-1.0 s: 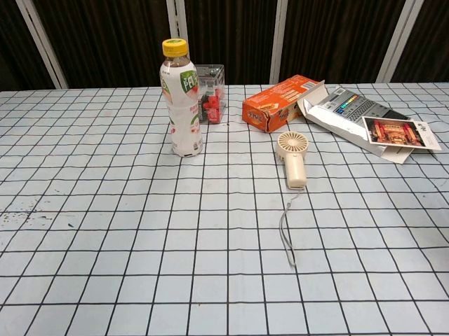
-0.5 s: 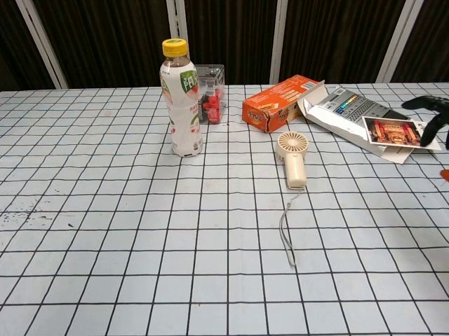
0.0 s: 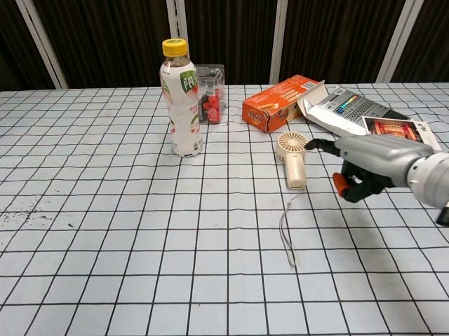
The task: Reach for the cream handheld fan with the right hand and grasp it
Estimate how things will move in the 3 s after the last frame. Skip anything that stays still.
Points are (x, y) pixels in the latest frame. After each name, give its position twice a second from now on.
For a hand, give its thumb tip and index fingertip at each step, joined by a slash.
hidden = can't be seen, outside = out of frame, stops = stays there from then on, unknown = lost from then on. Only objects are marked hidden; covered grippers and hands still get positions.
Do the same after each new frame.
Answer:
right robot hand: (336, 175)/(305, 147) (313, 176)/(288, 153) (315, 171)/(291, 147) (317, 174)/(293, 149) (315, 181)/(292, 153) stops

